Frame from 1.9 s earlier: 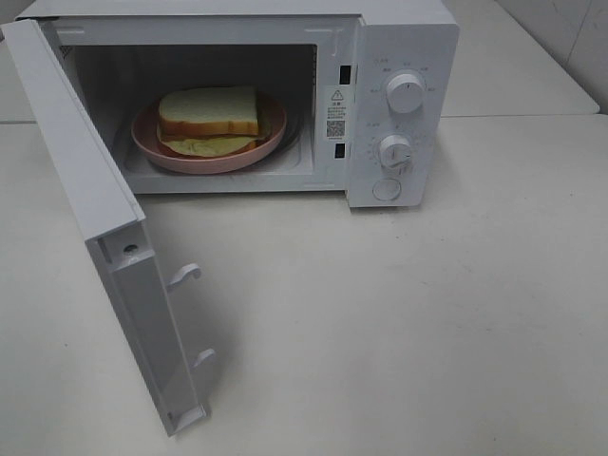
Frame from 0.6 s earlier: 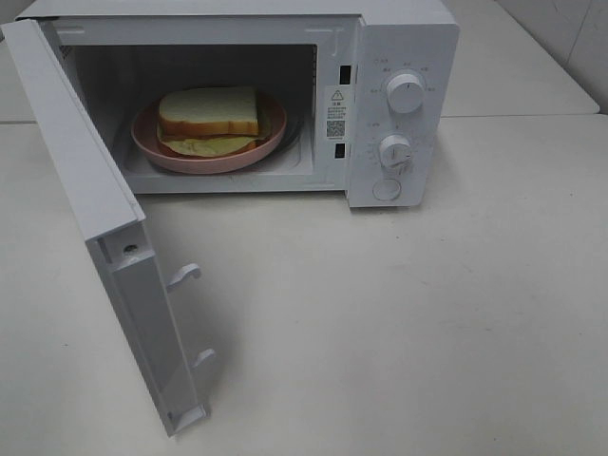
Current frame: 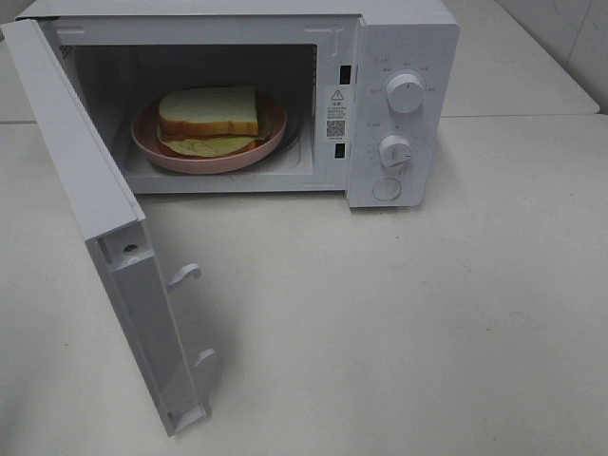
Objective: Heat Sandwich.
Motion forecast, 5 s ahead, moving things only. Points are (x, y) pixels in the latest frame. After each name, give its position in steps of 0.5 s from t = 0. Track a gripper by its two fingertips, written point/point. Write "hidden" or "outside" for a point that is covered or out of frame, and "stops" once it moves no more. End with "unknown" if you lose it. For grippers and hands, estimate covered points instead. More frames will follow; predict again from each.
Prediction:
white microwave door: (106, 211) (106, 211) (106, 211) (106, 211) (106, 211) (160, 177) (192, 133) (197, 121) stops
left gripper: outside outside outside outside (30, 160)/(37, 164) (84, 151)/(92, 155) (152, 128)/(160, 131) (221, 108)/(230, 110) (280, 96)/(289, 98) (299, 97)/(307, 99) (267, 106)/(276, 108)

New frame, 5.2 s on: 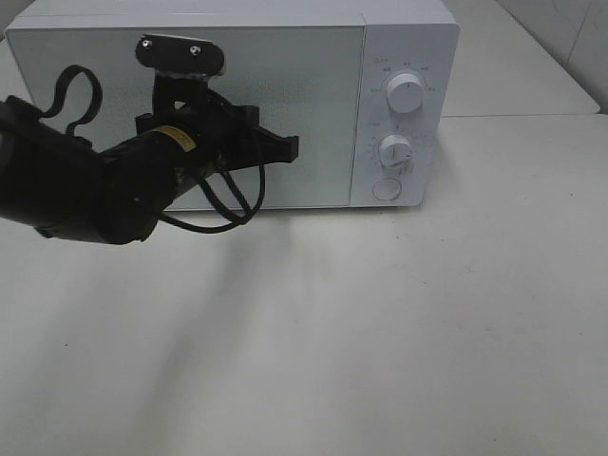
left gripper: (246, 111)/(256, 113) (228, 154)/(237, 158) (213, 189)/(222, 194) outside outside outside outside outside outside outside outside

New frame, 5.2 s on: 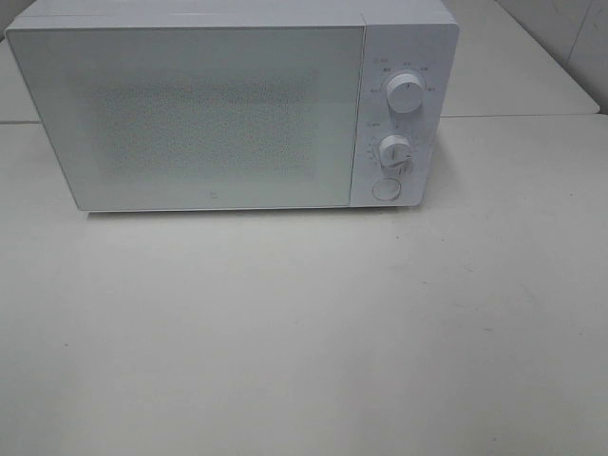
right gripper: outside outside outside outside outside (584, 100)/(589, 91) (535, 111)/(541, 103) (479, 143)/(486, 139) (438, 164)/(446, 160) (407, 161)/(423, 159) (381, 146)/(415, 146)

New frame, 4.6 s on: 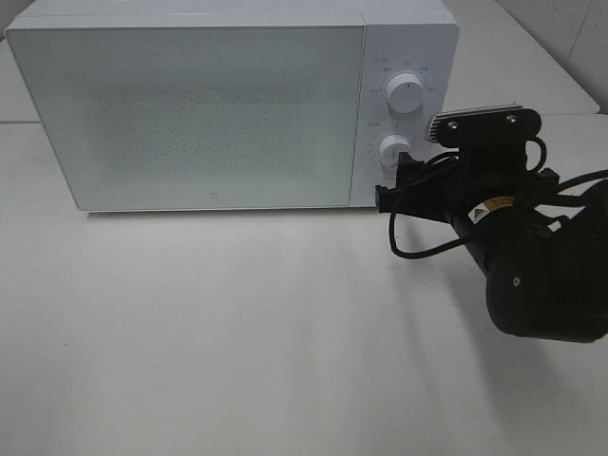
right gripper: (401, 159)/(419, 158) (376, 143)/(414, 143) (372, 149)/(416, 149) (375, 148)/(413, 149) (378, 146)/(411, 150) (381, 143)/(409, 155) (384, 139)/(407, 160) (389, 138)/(403, 162) (395, 136)/(397, 165) (400, 135)/(392, 167) (400, 134)/(392, 170)

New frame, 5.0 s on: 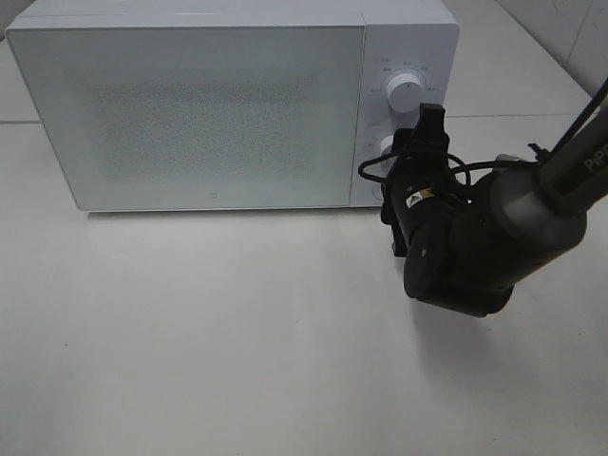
right gripper: (400, 134)/(392, 170) (402, 133)/(394, 182) (391, 147)/(392, 192) (370, 203)/(374, 220) (349, 258)/(355, 249) (393, 303)/(397, 293) (474, 317)/(475, 308) outside outside outside outside

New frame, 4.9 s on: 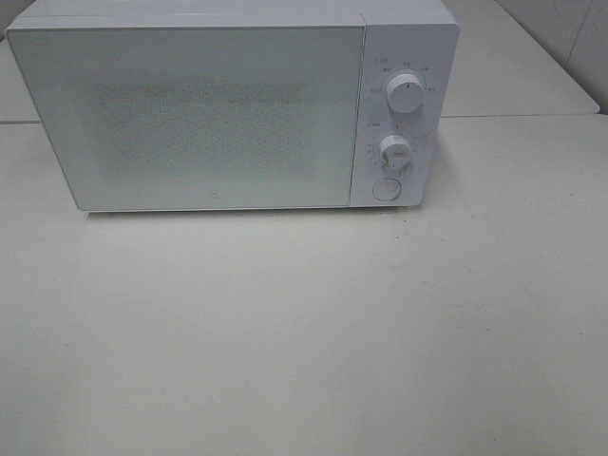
right gripper: outside outside outside (588, 76)/(594, 63) (534, 102)/(539, 90) (498, 133)/(504, 123) (454, 170)/(461, 163) (409, 210)/(416, 205) (403, 216)/(411, 211) (416, 199)/(423, 201) (434, 202)/(437, 209)

